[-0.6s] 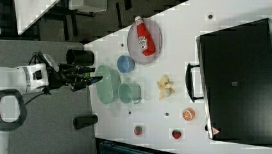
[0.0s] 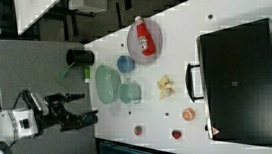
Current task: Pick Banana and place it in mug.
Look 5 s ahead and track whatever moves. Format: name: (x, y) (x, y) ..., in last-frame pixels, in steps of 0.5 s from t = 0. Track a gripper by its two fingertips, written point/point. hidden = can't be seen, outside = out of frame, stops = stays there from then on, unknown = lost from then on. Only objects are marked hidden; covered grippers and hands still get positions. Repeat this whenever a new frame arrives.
yellow peeled banana toy: (165, 87) (165, 87) (165, 88) (165, 88) (166, 90) (161, 91) (133, 91) (118, 97) (111, 104) (118, 99) (125, 94)
robot gripper: (98, 111)/(85, 95) (123, 102)/(112, 91) (147, 92)/(139, 88) (169, 85)/(164, 85) (169, 88)/(165, 87) (163, 90)/(160, 89) (135, 91)/(132, 90) (120, 97)/(118, 97) (113, 105)/(111, 104) (119, 101)/(116, 100) (124, 97)/(122, 97)

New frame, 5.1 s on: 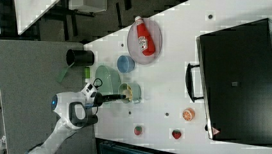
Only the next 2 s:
robot gripper: (126, 97)/(123, 96) (113, 93)/(106, 91) (102, 91)/(89, 87) (101, 100)/(85, 88) (108, 108)/(96, 91)

